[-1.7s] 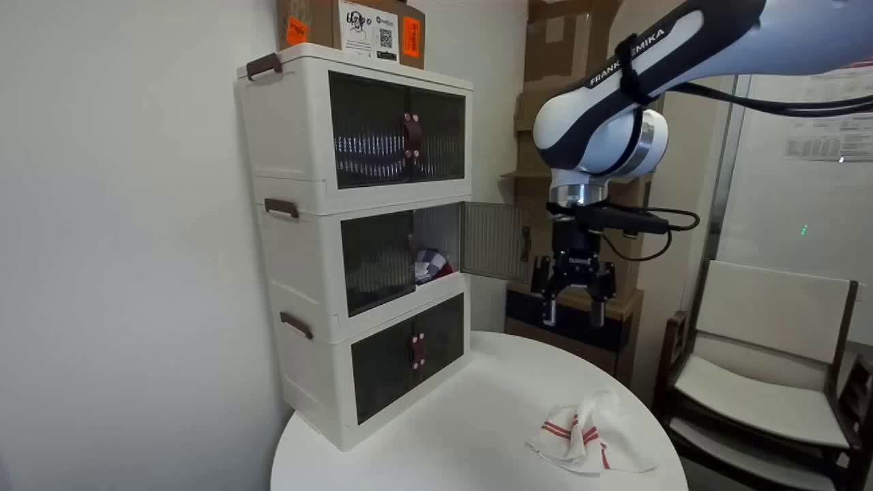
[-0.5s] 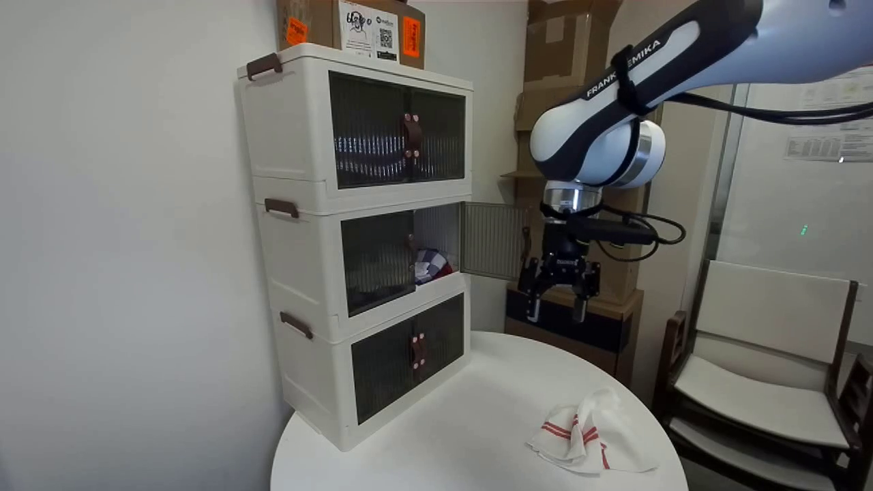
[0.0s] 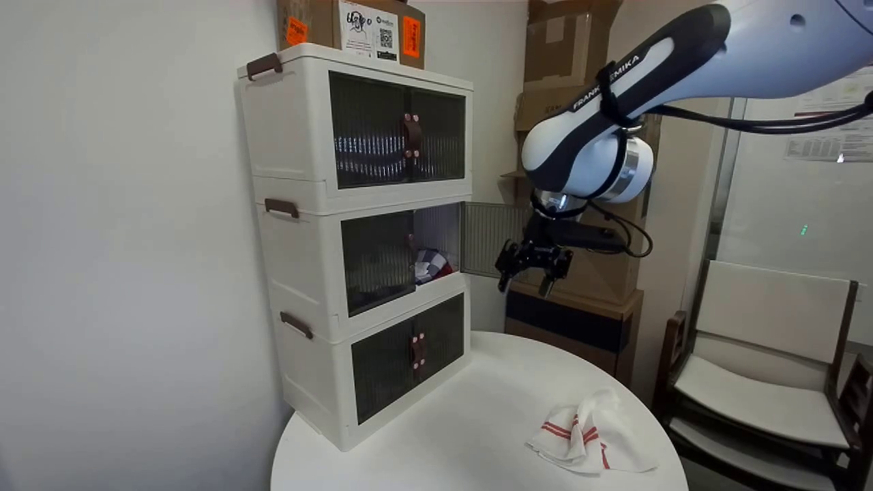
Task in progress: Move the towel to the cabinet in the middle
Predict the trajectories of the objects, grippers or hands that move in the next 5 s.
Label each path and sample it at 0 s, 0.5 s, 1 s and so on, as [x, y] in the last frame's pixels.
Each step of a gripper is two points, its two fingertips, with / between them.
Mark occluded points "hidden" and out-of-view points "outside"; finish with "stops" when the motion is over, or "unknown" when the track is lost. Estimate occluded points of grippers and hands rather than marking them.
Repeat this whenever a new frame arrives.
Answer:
gripper: [541, 295]/[505, 294] [585, 293]/[550, 290] [613, 327]/[576, 320] [615, 352]/[579, 347] [611, 386]/[574, 383] [621, 422]/[582, 420] [631, 426]/[591, 424] [641, 422]/[602, 423] [625, 415]/[590, 416] [611, 419]/[584, 420] [598, 421]/[591, 421]

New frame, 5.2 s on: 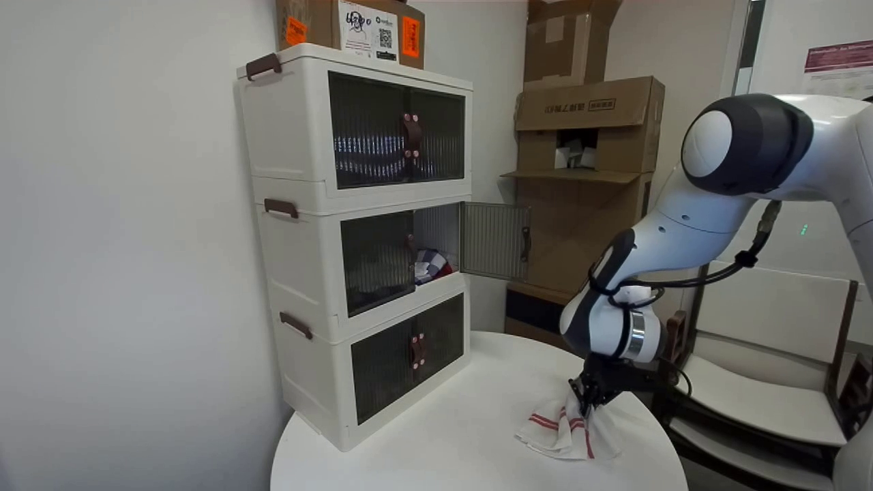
white towel with red stripes: [569, 428] [532, 387] [503, 351] [477, 315] [454, 277] [444, 258] [439, 260] [434, 262] [429, 266] stops
gripper: [587, 415]/[586, 415] [537, 368]/[536, 368] [511, 330]/[510, 330] [486, 300]/[485, 300] [455, 254]/[454, 253] [439, 233]/[438, 232] [428, 236]/[427, 236] [418, 241]/[417, 240] [413, 253]/[412, 252] [408, 260]/[407, 260] [404, 254]/[403, 253]

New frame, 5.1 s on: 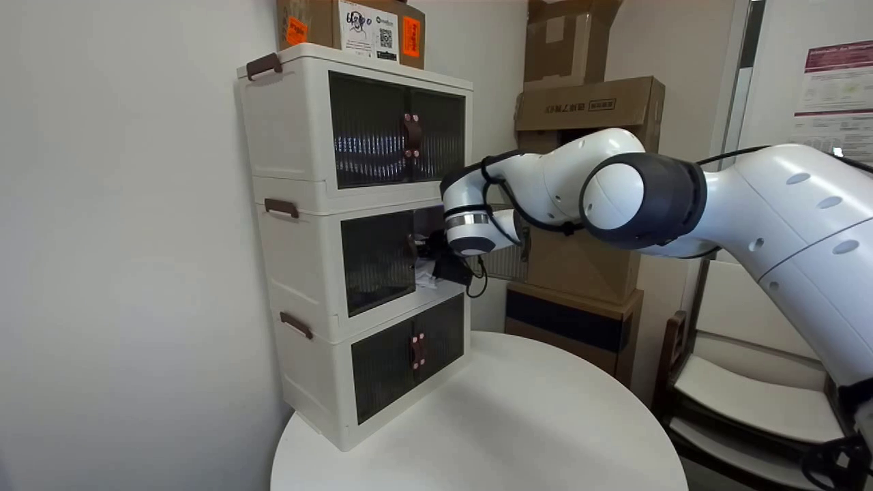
gripper: [403, 255]/[402, 255] [401, 256]/[400, 255] [399, 248]/[398, 248] [402, 249]/[395, 247] [407, 250]/[392, 245] [416, 249]/[394, 241] [435, 254]/[412, 246] [452, 253]/[428, 245] [484, 287]/[456, 284] [525, 316]/[496, 319] [551, 309]/[526, 327]

